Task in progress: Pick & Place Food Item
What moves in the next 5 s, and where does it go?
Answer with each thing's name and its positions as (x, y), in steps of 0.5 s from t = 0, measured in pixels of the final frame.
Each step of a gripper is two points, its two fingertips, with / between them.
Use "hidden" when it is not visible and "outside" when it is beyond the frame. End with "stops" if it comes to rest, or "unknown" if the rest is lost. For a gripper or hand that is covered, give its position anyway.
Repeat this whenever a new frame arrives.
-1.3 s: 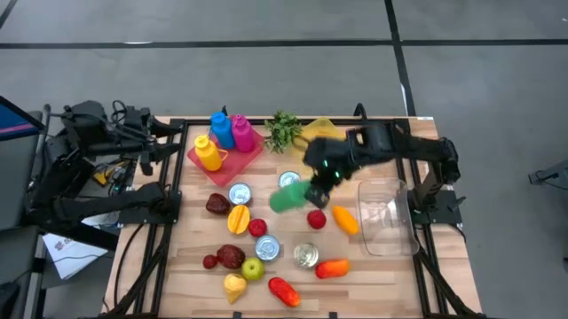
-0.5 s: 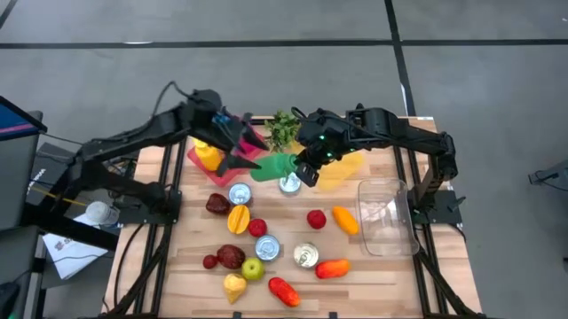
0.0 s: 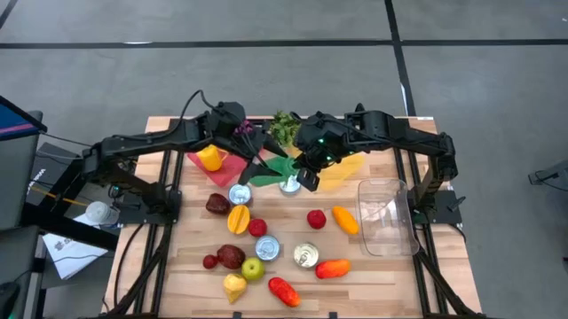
green plastic bottle: (273, 171) (274, 174) (275, 176) (275, 177) (251, 130) (233, 137) (236, 143) stops
robot's left gripper: (287, 159)/(281, 176) (292, 165)/(286, 181) (295, 169)/(291, 182) (293, 163)/(290, 176) (258, 110)/(263, 123) (233, 118)/(242, 128) (237, 127)/(249, 134) (232, 131)/(244, 137) (230, 131)/(241, 137) (234, 130)/(246, 136) (234, 129)/(246, 134)
robot's right gripper: (294, 163)/(295, 160) (293, 164)/(294, 162) (293, 165)/(294, 162) (290, 167)/(291, 162) (308, 146)/(308, 135) (322, 174)/(321, 162) (325, 180)/(324, 168) (329, 190)/(327, 178) stops

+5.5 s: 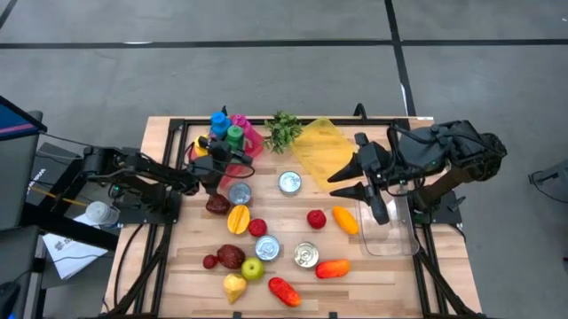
robot's left gripper: (232, 128)/(245, 133) (229, 132)/(240, 137) (232, 136)/(244, 140) (231, 135)/(245, 141) (230, 130)/(244, 138) (215, 124)/(226, 134) (188, 128)/(195, 146) (169, 125)/(171, 140) (170, 126)/(171, 141) (173, 127)/(174, 128) (174, 134)/(174, 134)
robot's right gripper: (331, 194)/(329, 182) (331, 194)/(329, 182) (331, 194)/(329, 182) (331, 195)/(329, 183) (332, 200)/(329, 182) (321, 178)/(325, 162) (295, 192)/(295, 171) (284, 182)/(285, 167) (284, 171)/(285, 158) (292, 179)/(293, 167) (287, 175)/(287, 166)

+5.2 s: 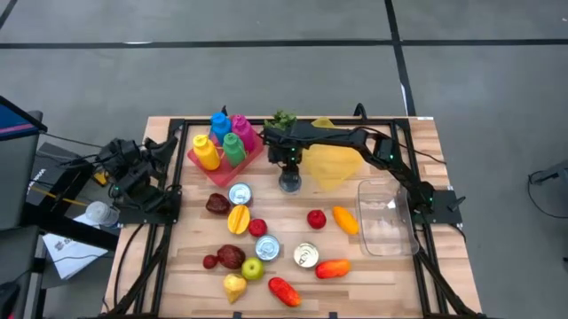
silver tin can: (289, 183) (289, 183) (286, 184) (285, 187) (286, 188) (287, 187) (288, 186) (288, 186) (288, 188) (290, 183) (294, 171)
robot's right gripper: (289, 174)/(290, 167) (290, 172)/(290, 172) (285, 177)/(285, 177) (287, 177)/(287, 177) (288, 174)/(288, 174) (284, 172)/(287, 166) (292, 175)/(295, 168) (293, 175)/(294, 175) (293, 177)/(293, 177) (293, 176)/(293, 176) (302, 145)/(302, 145)

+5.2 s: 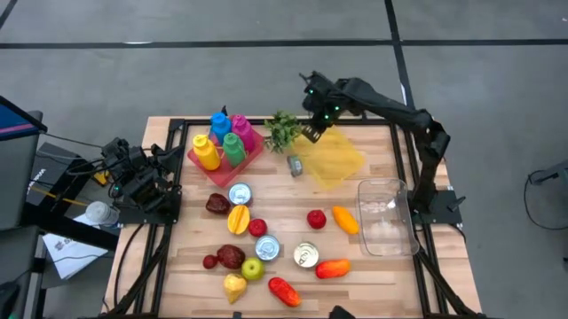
silver tin can: (295, 166) (295, 166) (295, 166) (295, 167) (293, 172) (295, 155) (307, 140) (310, 138) (308, 141) (306, 145) (305, 146)
robot's right gripper: (312, 131)/(312, 131) (294, 157)/(300, 151) (287, 166)/(300, 157) (286, 171)/(298, 162) (289, 172)/(294, 167) (292, 157)/(298, 152) (312, 134)/(317, 132) (314, 136)/(320, 135) (312, 139)/(318, 139) (309, 140)/(317, 139) (302, 142)/(310, 138)

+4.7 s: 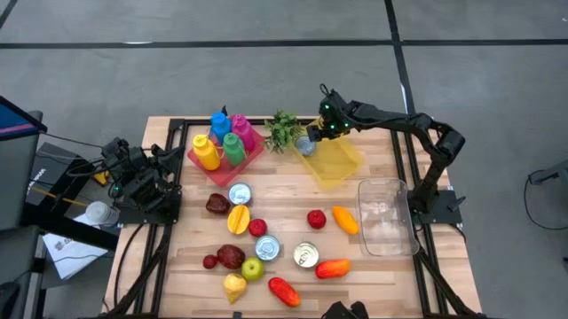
pale gold tin can: (305, 255) (305, 255) (305, 255) (305, 256) (302, 253) (297, 240) (293, 203) (305, 153) (313, 141) (321, 130) (322, 130)
robot's right gripper: (311, 137)/(320, 136) (301, 159)/(308, 153) (317, 234)/(326, 222) (309, 251)/(320, 240) (310, 246)/(310, 246) (307, 233)/(307, 233) (302, 195)/(302, 195) (321, 140)/(321, 140) (328, 130)/(328, 130) (330, 124)/(330, 124) (330, 125)/(331, 125)

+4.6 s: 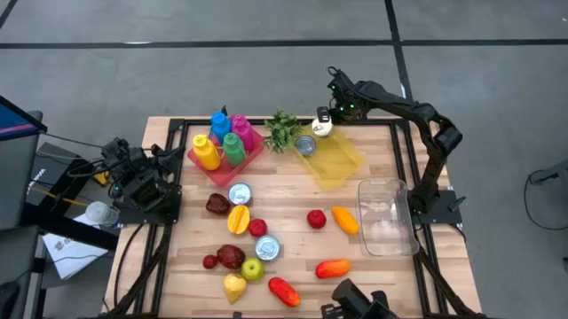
robot's left gripper: (185, 148)/(185, 148) (185, 148)/(185, 148) (185, 148)/(185, 148) (184, 149)/(184, 149) (191, 146)/(191, 146) (194, 119)/(204, 128) (236, 134)/(234, 139) (263, 153)/(266, 159) (265, 178)/(267, 187) (254, 183)/(262, 189) (248, 195)/(256, 200)
robot's right gripper: (332, 123)/(332, 123) (330, 125)/(331, 125) (317, 122)/(325, 121) (298, 180)/(302, 175) (320, 191)/(322, 185) (329, 195)/(331, 188) (332, 195)/(334, 187) (335, 196)/(337, 188) (336, 196)/(337, 188) (338, 195)/(339, 188) (349, 194)/(350, 186)

